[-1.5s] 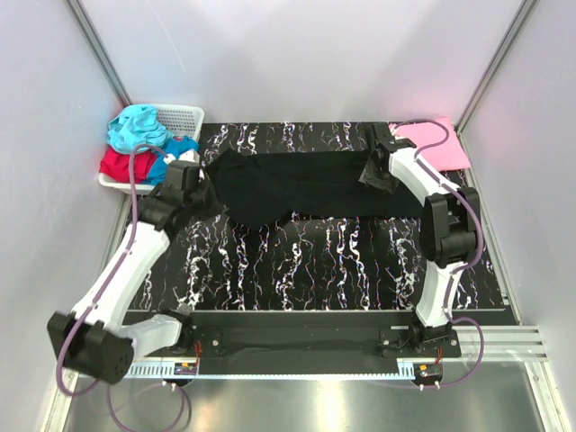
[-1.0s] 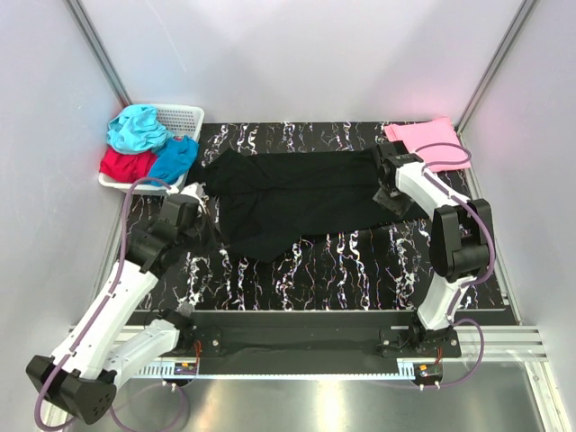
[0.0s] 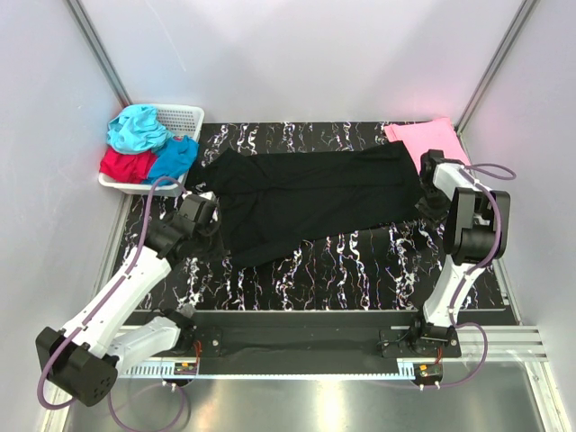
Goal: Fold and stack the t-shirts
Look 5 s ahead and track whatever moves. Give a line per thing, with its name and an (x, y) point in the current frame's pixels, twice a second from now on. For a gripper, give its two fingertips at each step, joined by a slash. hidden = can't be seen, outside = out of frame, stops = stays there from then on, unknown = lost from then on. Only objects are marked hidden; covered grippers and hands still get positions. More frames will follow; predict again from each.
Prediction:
black t-shirt: (308, 198) (308, 198) (308, 198) (308, 198) (308, 198) (308, 198) (308, 198) (311, 197) (310, 192) (307, 187) (306, 186)
left gripper: (220, 257)/(229, 253) (223, 255)/(231, 250) (225, 253)/(233, 248) (227, 251)/(234, 246) (227, 251)/(234, 245) (228, 250)/(234, 245) (225, 247)/(233, 242) (220, 230)/(226, 225) (217, 190)/(226, 183) (218, 157)/(227, 151) (218, 155)/(233, 147)
right gripper: (417, 208)/(436, 222) (417, 202)/(436, 217) (417, 196)/(436, 211) (418, 192)/(435, 207) (418, 198)/(434, 211) (419, 204)/(433, 215) (421, 205)/(434, 217) (427, 202)/(438, 214) (426, 185)/(437, 196) (412, 163)/(424, 172) (397, 154)/(412, 162)

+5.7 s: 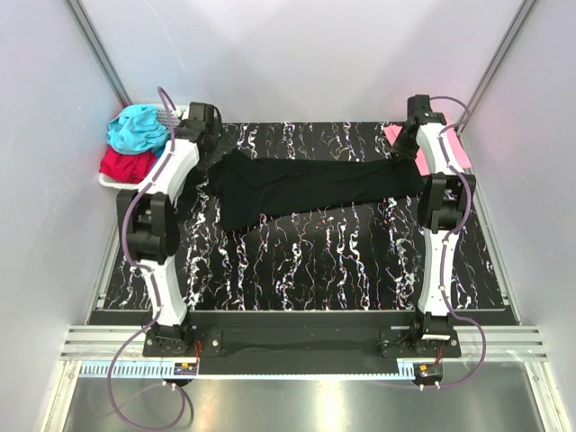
black t-shirt: (306, 186) (306, 186) (306, 186) (306, 186) (305, 190) (304, 225) (302, 232) stops
left gripper: (212, 165)/(233, 147) (217, 195)/(238, 184) (230, 210)/(253, 201) (229, 210)/(251, 202) (226, 214)/(246, 204) (212, 241)/(230, 230) (201, 239)/(222, 225) (202, 221)/(225, 209) (204, 213)/(230, 199) (214, 222)/(238, 210) (219, 229)/(243, 219)
right gripper: (392, 152)/(411, 159) (382, 177)/(402, 184) (382, 181)/(402, 187) (387, 178)/(407, 185) (391, 184)/(411, 192) (401, 216)/(420, 225) (412, 209)/(426, 217) (387, 184)/(409, 192) (329, 184)/(355, 187) (314, 187)/(337, 189) (321, 186)/(344, 189)

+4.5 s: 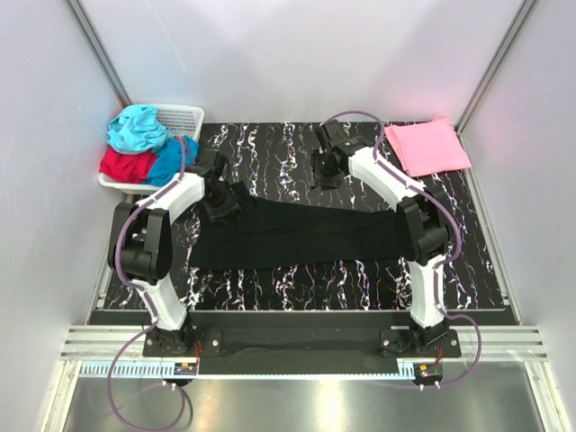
left gripper: (214, 222)/(239, 211) (219, 230)/(243, 220) (224, 237)/(248, 228) (226, 238)/(251, 230) (227, 234)/(251, 226) (230, 229)/(252, 221) (233, 214)/(252, 207) (240, 193)/(259, 187) (247, 188)/(266, 182) (230, 188)/(251, 179) (212, 187)/(233, 177)
right gripper: (313, 187)/(337, 189) (321, 186)/(344, 189) (329, 186)/(352, 188) (334, 186)/(355, 189) (336, 187)/(356, 189) (337, 189)/(356, 190) (338, 190)/(357, 191) (345, 188)/(365, 190) (356, 184)/(376, 187) stops

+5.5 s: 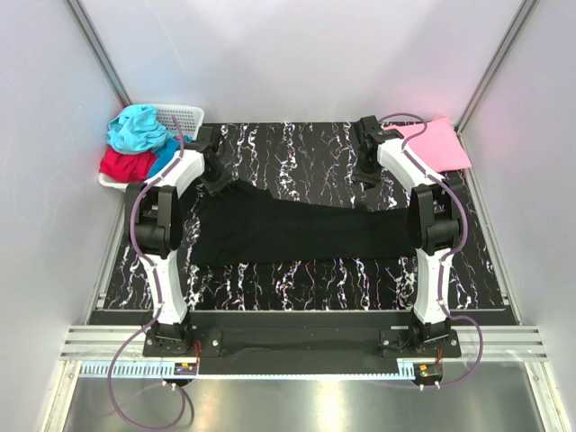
left gripper: (212, 195)/(232, 183) (211, 197)/(231, 184) (211, 198)/(231, 186) (208, 199)/(227, 187) (194, 199)/(216, 187) (193, 210)/(225, 193) (192, 211)/(225, 191) (197, 215)/(230, 196) (203, 218)/(235, 202) stops
right gripper: (355, 184)/(374, 187) (355, 184)/(374, 187) (355, 184)/(374, 188) (354, 186)/(373, 189) (353, 186)/(373, 190) (354, 188)/(375, 192) (360, 193)/(381, 198) (364, 191)/(386, 195) (368, 187)/(389, 191) (375, 203)/(398, 207) (369, 211)/(392, 215)

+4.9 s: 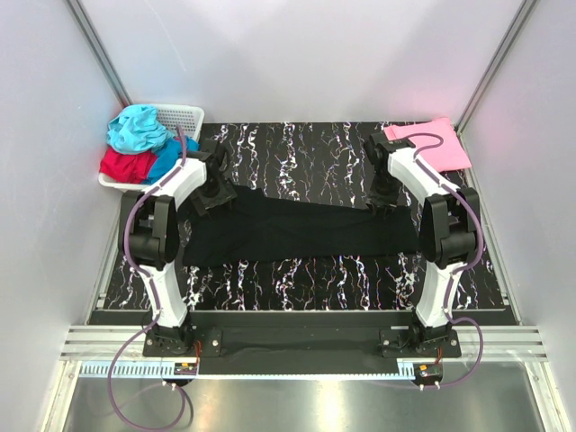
black t-shirt: (292, 228) (290, 228) (290, 221) (304, 212) (313, 215) (315, 216) (315, 216) (315, 216) (312, 214) stops
left gripper: (203, 216)/(236, 200) (203, 222)/(235, 207) (209, 201)/(238, 188) (228, 173)/(257, 161) (241, 167)/(270, 158) (245, 171)/(273, 162) (244, 178)/(272, 169) (246, 183)/(272, 173) (271, 165)/(277, 148) (297, 148)/(281, 122) (289, 124)/(266, 95)
right gripper: (370, 210)/(392, 213) (365, 222)/(388, 227) (360, 235)/(384, 239) (334, 248)/(360, 248) (319, 227)/(348, 223) (325, 226)/(352, 222) (338, 233)/(364, 230) (349, 239)/(373, 237) (328, 240)/(352, 236) (307, 241)/(330, 235) (305, 221)/(330, 215)

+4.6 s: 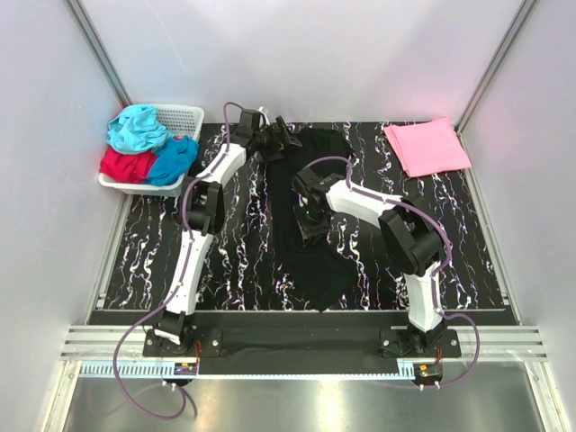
black t-shirt: (309, 212) (309, 212) (309, 212) (309, 212) (309, 212) (309, 212) (309, 212) (309, 216) (310, 222) stops
left gripper: (300, 146)/(282, 119) (287, 121)/(264, 91) (264, 133)/(259, 108) (232, 187)/(270, 177) (265, 226)/(297, 224) (278, 248)/(301, 252) (297, 276)/(319, 280) (297, 286)/(319, 290) (291, 295)/(313, 302) (289, 297)/(312, 304) (285, 290)/(308, 294)
right gripper: (304, 241)/(328, 235) (305, 218)/(330, 213) (310, 194)/(335, 192) (319, 172)/(343, 174) (316, 169)/(341, 171) (318, 171)/(342, 173) (321, 168)/(345, 170) (325, 161)/(348, 162) (326, 158)/(349, 159) (328, 158)/(350, 159) (320, 153)/(342, 154)

